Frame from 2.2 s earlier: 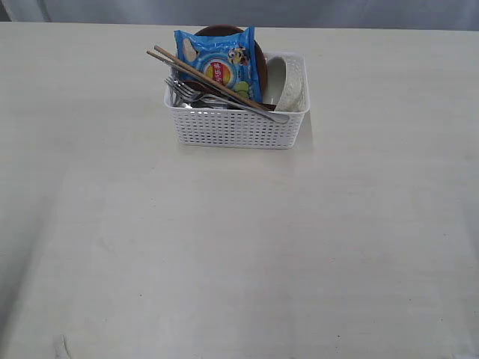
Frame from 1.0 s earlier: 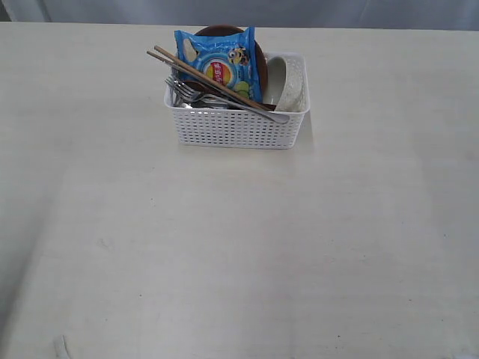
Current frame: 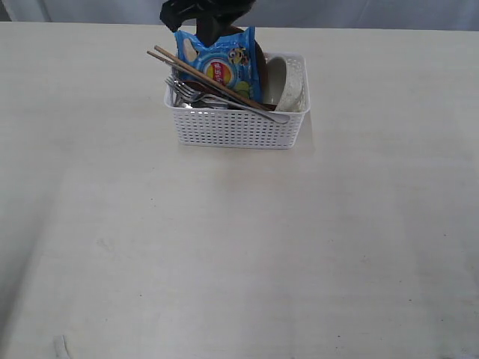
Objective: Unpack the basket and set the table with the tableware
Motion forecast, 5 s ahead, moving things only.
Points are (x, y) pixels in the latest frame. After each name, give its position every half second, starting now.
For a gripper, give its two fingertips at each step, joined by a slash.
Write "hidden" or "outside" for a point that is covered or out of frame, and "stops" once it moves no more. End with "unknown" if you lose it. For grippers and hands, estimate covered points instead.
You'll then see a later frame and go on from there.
metal fork: (223, 101) (223, 101) (223, 101) (223, 101) (223, 75) (194, 103) (147, 177) (141, 191) stops
robot's right gripper: (202, 40)/(202, 40) (212, 69)/(212, 69) (202, 88)/(220, 68) (215, 103)/(232, 84) (220, 101)/(222, 100) (120, 147)/(124, 146) (133, 189)/(136, 189) (144, 181)/(148, 181) (132, 175)/(157, 177) (105, 87)/(135, 80) (208, 32)/(233, 20)

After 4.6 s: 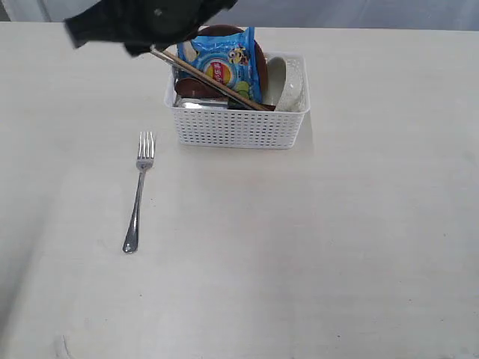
metal knife: (215, 87) (215, 87) (215, 87) (213, 86) (218, 78) (236, 56) (253, 35) (351, 43) (377, 140) (378, 161) (372, 162)
pair of wooden chopsticks: (209, 81) (209, 81) (209, 81) (208, 81) (215, 73) (235, 50) (255, 28) (354, 30) (383, 129) (384, 156) (385, 158)
robot's right gripper: (131, 49)/(160, 41) (204, 42)/(233, 27) (192, 72)/(215, 53) (187, 86)/(212, 62) (191, 87)/(206, 73) (200, 84)/(204, 79) (190, 23)/(195, 19) outside (366, 135)/(372, 136) (369, 137)/(374, 138) (364, 122)/(387, 125)

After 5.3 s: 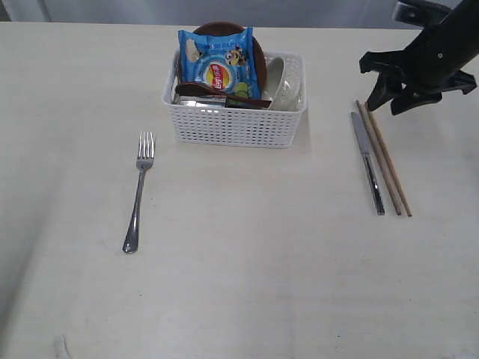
metal knife: (368, 163) (368, 163) (368, 163) (367, 162) (362, 161) (359, 143) (324, 120) (208, 135) (97, 163) (107, 187) (109, 186)
robot's right gripper: (365, 107)/(389, 111) (353, 145)/(378, 146) (349, 165)/(373, 166) (347, 167)/(371, 168) (357, 167)/(364, 167) (349, 160)/(357, 159) (346, 109)/(355, 109) (186, 125)/(197, 125) (85, 161)/(96, 162) (100, 183)/(110, 184) (108, 186)/(117, 186)

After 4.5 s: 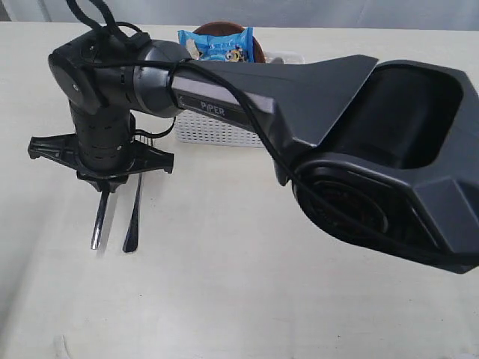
metal knife: (107, 187) (109, 186) (111, 186) (113, 186) (117, 187) stops
dark wooden spoon: hidden hidden hidden hidden hidden hidden (220, 95) (220, 95) (221, 95) (242, 62) (301, 24)
robot's right gripper: (100, 183)/(110, 184) (108, 186)/(117, 186) (105, 182)/(114, 183) (106, 182)/(116, 183) (107, 184)/(120, 185) (93, 174)/(117, 175) (98, 53)/(125, 45) (190, 79)/(210, 63) (192, 84)/(199, 76) (196, 40)/(198, 38) outside

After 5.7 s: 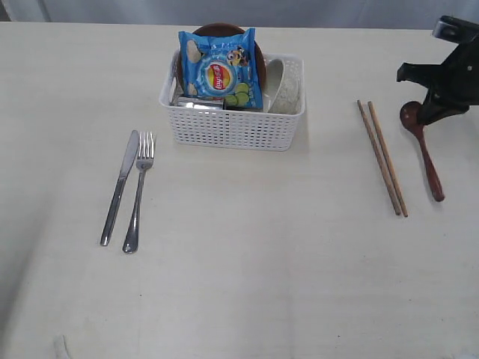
dark wooden spoon: (422, 150) (403, 154) stops
blue bag of chips: (220, 70) (220, 70) (220, 70) (220, 70) (260, 50) (311, 25) (362, 0) (368, 53) (367, 58) stops
brown wooden plate: (221, 67) (221, 67) (221, 67) (221, 67) hidden hidden hidden (364, 64) stops
white ceramic bowl: (279, 91) (279, 91) (279, 91) (279, 91) (274, 92) (268, 93) (262, 95) stops
steel cup: (200, 113) (200, 113) (200, 113) (200, 113) (198, 110) (195, 106) (193, 102) (198, 91) (200, 86) stops
robot's right gripper: (417, 119)/(420, 119) (393, 122)/(405, 126) (378, 45)/(400, 55) outside (232, 37)/(256, 22) outside outside (392, 62)/(396, 67) (387, 53)/(403, 70) outside (282, 1)/(311, 4)

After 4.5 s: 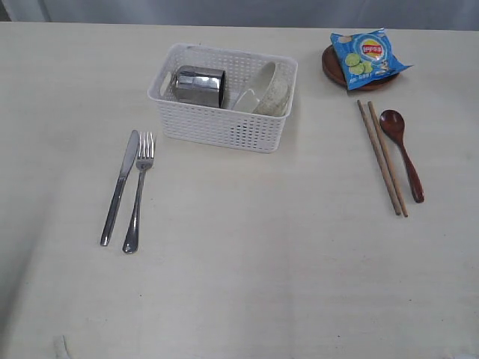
white ceramic bowl: (262, 95) (262, 95) (261, 95) (256, 77) (244, 76) (231, 137) (218, 198) (213, 223) stops
steel cup: (200, 86) (200, 86) (200, 86) (200, 86) (199, 87) (199, 87) (199, 87) (199, 87) (199, 87) (199, 87) (232, 86)
white plastic basket: (224, 98) (224, 98) (224, 98) (223, 98) (221, 98) (221, 98) (221, 98) (221, 98) (221, 98) (221, 98) (262, 96)
robot's right gripper: outside (282, 1)/(311, 4) (253, 48)/(283, 45) (267, 74)/(271, 74) outside (265, 76)/(268, 75) (243, 181)/(246, 180) (231, 192)/(248, 185) (189, 29)/(221, 31) (225, 45)/(232, 47) (301, 78)/(308, 78)

